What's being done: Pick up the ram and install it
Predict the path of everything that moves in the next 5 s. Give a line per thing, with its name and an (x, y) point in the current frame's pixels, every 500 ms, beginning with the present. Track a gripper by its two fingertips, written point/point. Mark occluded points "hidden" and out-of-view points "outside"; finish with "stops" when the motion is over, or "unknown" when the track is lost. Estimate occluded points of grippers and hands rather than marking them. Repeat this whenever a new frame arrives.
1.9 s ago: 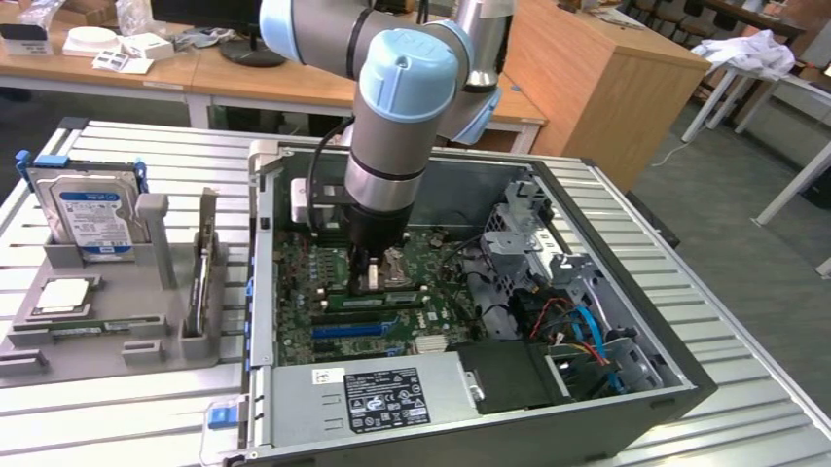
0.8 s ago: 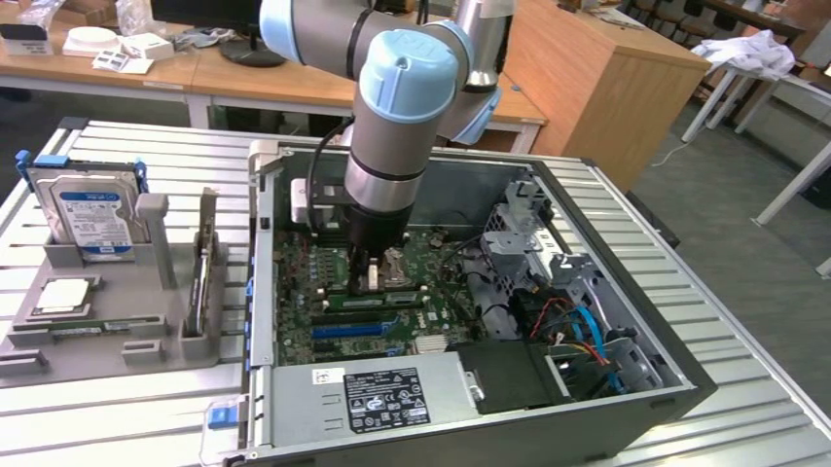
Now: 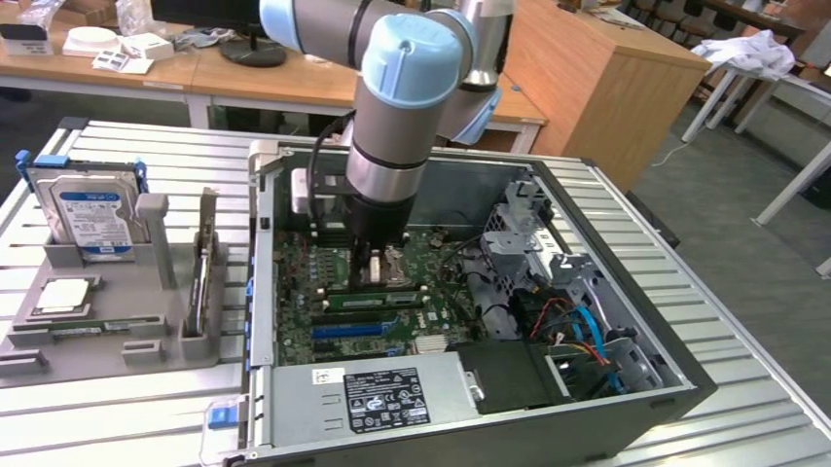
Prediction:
gripper: (355, 289)/(355, 289) (357, 281)/(357, 282) (359, 271)/(359, 271) (361, 259)/(362, 260) (364, 248)/(364, 248) (366, 237)/(366, 237) (368, 227)/(368, 227) (369, 222)/(369, 222) (370, 222)/(370, 222) (379, 222)/(379, 222) (389, 222)/(389, 222)

